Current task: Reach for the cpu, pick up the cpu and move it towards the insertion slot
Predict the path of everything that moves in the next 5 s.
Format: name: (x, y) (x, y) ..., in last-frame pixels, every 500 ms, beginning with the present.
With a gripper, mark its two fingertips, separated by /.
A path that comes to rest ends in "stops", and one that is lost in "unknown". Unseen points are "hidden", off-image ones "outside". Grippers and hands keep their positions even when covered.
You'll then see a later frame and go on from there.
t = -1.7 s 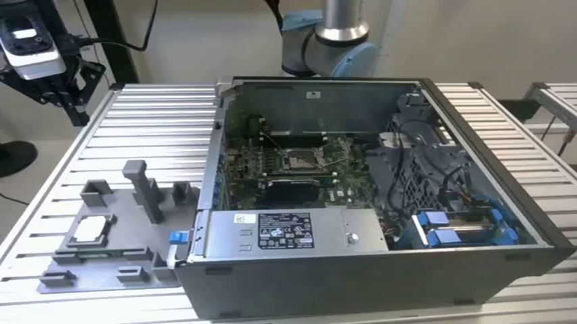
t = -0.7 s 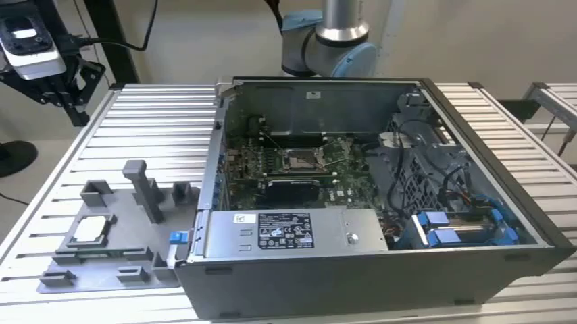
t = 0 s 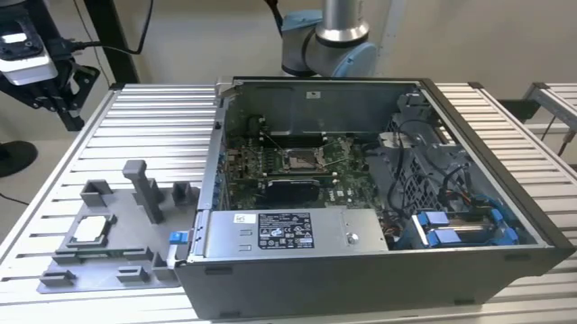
black two-finger gripper: (72, 130)/(80, 128) (65, 136)/(74, 135) (59, 142)/(69, 141) (56, 147)/(65, 145) (52, 148)/(67, 146) (42, 147)/(74, 146) (37, 146)/(76, 145) (34, 146)/(78, 145) stops

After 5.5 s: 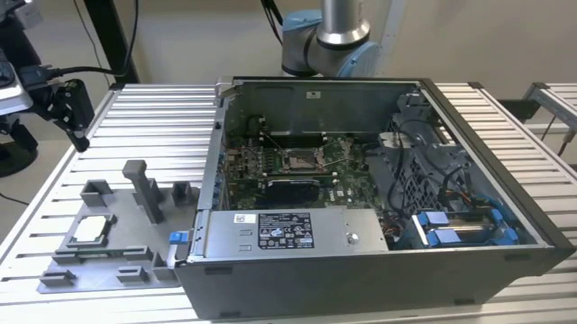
black two-finger gripper: (32, 150)/(82, 149) (34, 153)/(84, 152) (35, 156)/(85, 155) (37, 159)/(87, 158) (39, 162)/(89, 161) (41, 166)/(91, 164) (44, 169)/(93, 167) (46, 173)/(95, 171) (48, 177)/(97, 175) (50, 181)/(98, 179) (52, 185)/(99, 184)

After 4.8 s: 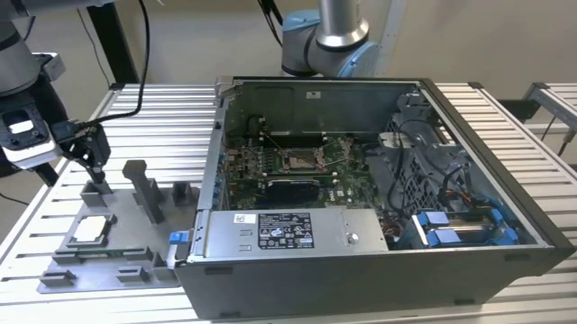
black two-finger gripper: (51, 184)/(99, 182) (52, 188)/(99, 186) (53, 193)/(100, 191) (53, 199)/(100, 197) (54, 203)/(101, 201) (55, 207)/(101, 205) (56, 211)/(102, 209) (57, 215)/(102, 213) (59, 218)/(104, 216) (61, 222)/(105, 219) (63, 224)/(107, 222)

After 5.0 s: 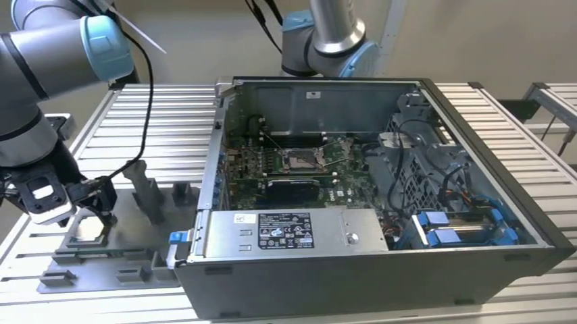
silver square CPU: (90, 229) (90, 229) (90, 229) (90, 229) (89, 228) (88, 227) (88, 227) (84, 222) (79, 217) (75, 211) (70, 205)
black two-finger gripper: (63, 224)/(107, 222) (65, 227)/(109, 224) (67, 229)/(110, 226) (68, 230)/(111, 228) (70, 230)/(109, 227) (71, 229)/(107, 227) (73, 229)/(105, 227) (70, 225)/(102, 223) (65, 220)/(98, 218) (61, 215)/(95, 213) (56, 209)/(91, 207)

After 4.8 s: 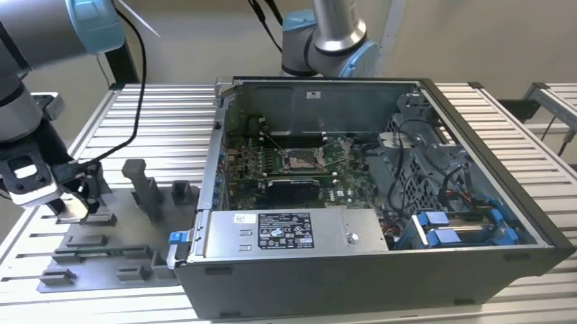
silver square CPU: (72, 208) (66, 201) (61, 195) (57, 190) (53, 185) (48, 180) (43, 174) (39, 168) (34, 163) (29, 158) (24, 152)
black two-finger gripper: (59, 212)/(93, 210) (53, 205)/(88, 203) (48, 199)/(84, 196) (43, 193)/(79, 191) (39, 188)/(76, 186) (34, 182)/(72, 180) (29, 177)/(68, 174) (24, 171)/(65, 168) (19, 164)/(61, 163) (13, 158)/(57, 157) (8, 152)/(53, 151)

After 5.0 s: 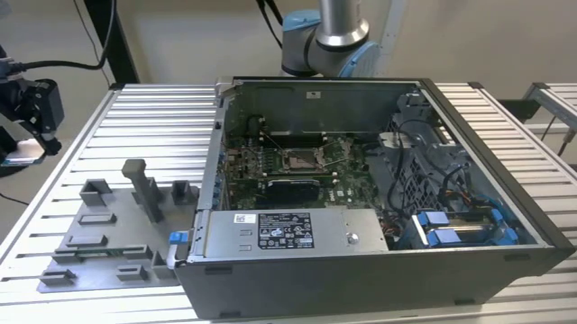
silver square CPU: (24, 152) (17, 142) (10, 132) (8, 129) (7, 127) (6, 125) (17, 125) (30, 125) (44, 125) (65, 124) (85, 124)
black two-finger gripper: (8, 152)/(53, 151) (4, 143)/(47, 142) (1, 135)/(40, 133) (0, 132)/(38, 130) (0, 130)/(37, 129) (0, 128)/(36, 127) (6, 128)/(46, 127) (14, 128)/(59, 126) (27, 127)/(73, 126) (48, 126)/(93, 125) (68, 126)/(111, 125)

